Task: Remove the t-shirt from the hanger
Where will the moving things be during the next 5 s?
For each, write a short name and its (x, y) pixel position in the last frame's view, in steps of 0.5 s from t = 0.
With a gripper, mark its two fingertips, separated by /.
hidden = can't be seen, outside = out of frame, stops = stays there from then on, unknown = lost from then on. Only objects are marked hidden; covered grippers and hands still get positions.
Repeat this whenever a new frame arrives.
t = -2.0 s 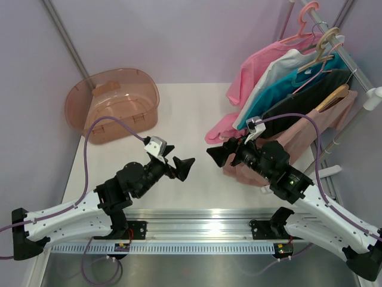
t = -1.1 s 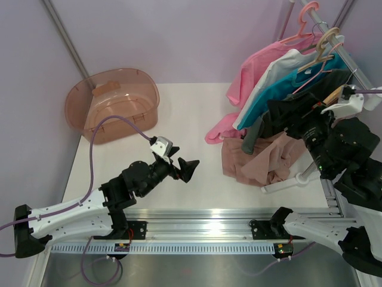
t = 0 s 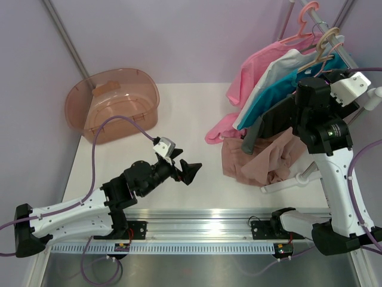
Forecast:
dusty pink printed t-shirt: (282, 144) (281, 144) (280, 147) (279, 148) (276, 151) (278, 157) (275, 171) (267, 187) (251, 194) (234, 199) (229, 199)
wooden hanger with metal hook: hidden hidden hidden hidden hidden (316, 123) (302, 138) (278, 159) (251, 165) (231, 170) (230, 171)
robot's left gripper: (183, 151)/(201, 163) (187, 152)/(205, 165) (190, 152)/(207, 166) (190, 153)/(207, 167) (189, 153)/(206, 167) (188, 152)/(205, 166) (186, 151)/(203, 166) (196, 157)/(202, 182) (196, 154)/(203, 181) (202, 142)/(208, 172) (227, 160)/(228, 176)
robot's right gripper: (320, 92)/(338, 109) (323, 98)/(328, 103) (329, 98)/(330, 99) (339, 94)/(340, 95) (332, 95)/(334, 96) (323, 108)/(325, 109) (308, 135)/(310, 136) (287, 157)/(289, 157) (255, 166)/(256, 166) (243, 163)/(243, 162) (241, 163)/(241, 161)

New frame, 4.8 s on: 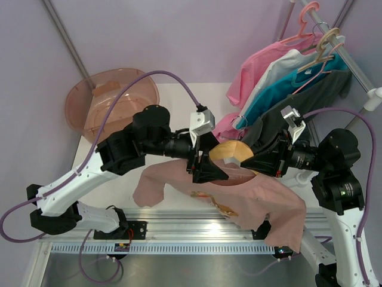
dusty pink printed t-shirt: (229, 197) (229, 201) (230, 202) (230, 202) (205, 185) (190, 177) (187, 179) (186, 180) (185, 179) (183, 178) (178, 181)
wooden hanger with metal hook: (230, 169) (230, 174) (230, 175) (229, 175) (199, 160) (180, 151) (177, 151) (175, 150) (174, 151) (168, 156) (162, 160)
robot's left gripper: (226, 152)/(228, 176) (227, 169)/(227, 172) (228, 165)/(228, 177) (229, 168)/(229, 171) (198, 156)/(200, 158) (172, 139)/(174, 140) (172, 142)/(174, 144) (166, 144)/(168, 145) (165, 144)/(167, 145) (157, 150)/(159, 151) (155, 155)/(157, 156)
robot's right gripper: (241, 162)/(241, 160) (243, 167)/(242, 165) (241, 166)/(240, 165) (241, 167)/(240, 164) (239, 134)/(248, 126) (209, 117)/(231, 114) (188, 130)/(207, 126) (188, 128)/(200, 126) (188, 128)/(188, 128) (196, 119)/(196, 119) (204, 118)/(204, 118)

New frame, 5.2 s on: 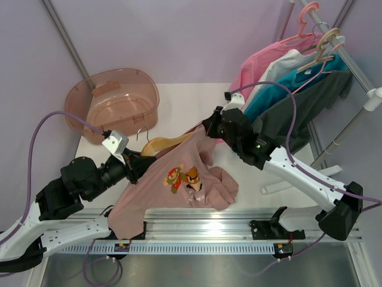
dusty pink printed t-shirt: (175, 183) (177, 182) (175, 182) (170, 183) (167, 185) (161, 189) (163, 189) (163, 186) (164, 184) (169, 187) (170, 194)
wooden hanger with metal hook: (161, 161) (162, 157) (158, 158) (152, 160) (152, 162) (150, 164) (154, 165) (153, 163) (152, 163) (157, 167) (163, 176)
robot's left gripper: (153, 155)/(155, 156) (155, 150)/(157, 151) (150, 151)/(152, 153) (142, 153)/(144, 154) (145, 155)/(147, 157) (142, 154)/(144, 156) (148, 154)/(149, 156) (141, 152)/(143, 154) (140, 152)/(141, 154) (146, 157)/(147, 159) (158, 167)/(159, 169)
robot's right gripper: (205, 121)/(205, 121) (212, 121)/(212, 121) (211, 120)/(211, 120) (201, 121)/(201, 121) (201, 122)/(201, 122) (205, 131)/(205, 131) (209, 134)/(209, 134) (208, 131)/(208, 131) (210, 129)/(211, 128) (209, 148)/(217, 128) (182, 172)/(180, 149)

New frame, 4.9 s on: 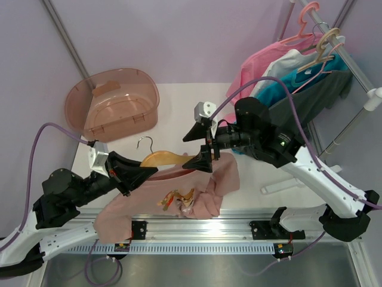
dusty pink printed t-shirt: (169, 193) (172, 196) (176, 197) (178, 197) (180, 197) (181, 198) (177, 195) (170, 192) (170, 191) stops
wooden hanger with metal hook: (163, 175) (165, 180) (166, 182) (169, 182) (171, 182) (173, 183) (166, 176) (163, 171) (163, 170) stops
robot's left gripper: (157, 165)/(158, 167) (162, 171)/(163, 173) (158, 160)/(163, 180) (163, 164)/(171, 179) (161, 167)/(167, 180) (175, 170)/(177, 173) (165, 162)/(167, 164) (160, 157)/(162, 159) (159, 155)/(161, 157) stops
robot's right gripper: (183, 166)/(183, 141) (179, 175)/(179, 174) (177, 179)/(177, 177) (180, 179)/(180, 177) (183, 178)/(183, 176) (184, 181)/(184, 179) (186, 160)/(195, 142) (195, 132)/(212, 125) (194, 135)/(209, 129) (193, 139)/(205, 134) (197, 136)/(197, 136)

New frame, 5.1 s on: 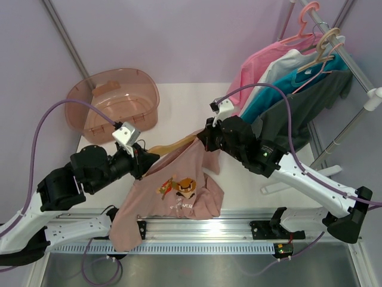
dusty pink printed t-shirt: (169, 189) (169, 185) (172, 185) (184, 191) (182, 193) (178, 194) (173, 208) (171, 215) (171, 215) (179, 191) (182, 170)
wooden hanger with metal hook: (162, 167) (156, 159) (157, 155) (177, 130) (157, 125) (133, 123) (122, 116) (121, 136) (124, 150) (128, 154) (137, 158)
robot's left gripper: (157, 154)/(159, 156) (144, 153)/(145, 155) (142, 153)/(143, 155) (157, 128)/(159, 130) (110, 133)/(111, 136) (100, 139)/(101, 142) (86, 130)/(86, 133) (100, 152)/(100, 155) (95, 159)/(95, 162) (101, 160)/(101, 163) (111, 164)/(111, 167)
robot's right gripper: (199, 135)/(199, 135) (207, 126)/(207, 126) (200, 133)/(200, 133) (197, 138)/(197, 138) (191, 106)/(191, 106) (181, 124)/(181, 124) (187, 125)/(188, 125) (167, 177)/(180, 166) (174, 186)/(180, 180) (185, 129)/(185, 129) (187, 103)/(187, 103)

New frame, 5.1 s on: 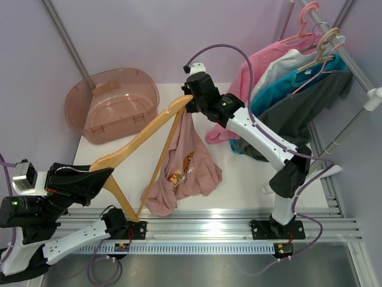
wooden hanger with metal hook: (138, 159) (166, 181) (170, 203) (175, 207) (178, 207) (178, 206) (184, 200) (211, 189) (259, 184) (300, 174) (340, 166)
robot's left gripper: (111, 164)/(111, 167) (142, 178)/(142, 181) (157, 196)/(156, 199) (174, 196)/(174, 199) (177, 197)/(177, 199) (179, 197)/(179, 199) (184, 192)/(184, 196) (181, 166)/(188, 190) (179, 162)/(191, 181) (175, 162)/(186, 181) (179, 163)/(190, 182)
robot's right gripper: (188, 102)/(188, 102) (174, 139)/(188, 133) (201, 113)/(218, 101) (212, 172)/(217, 153) (209, 196)/(211, 177) (194, 207)/(195, 190) (195, 206)/(195, 204) (213, 196)/(214, 194) (270, 189)/(271, 189) (310, 185)/(311, 184) (339, 182)/(339, 182)

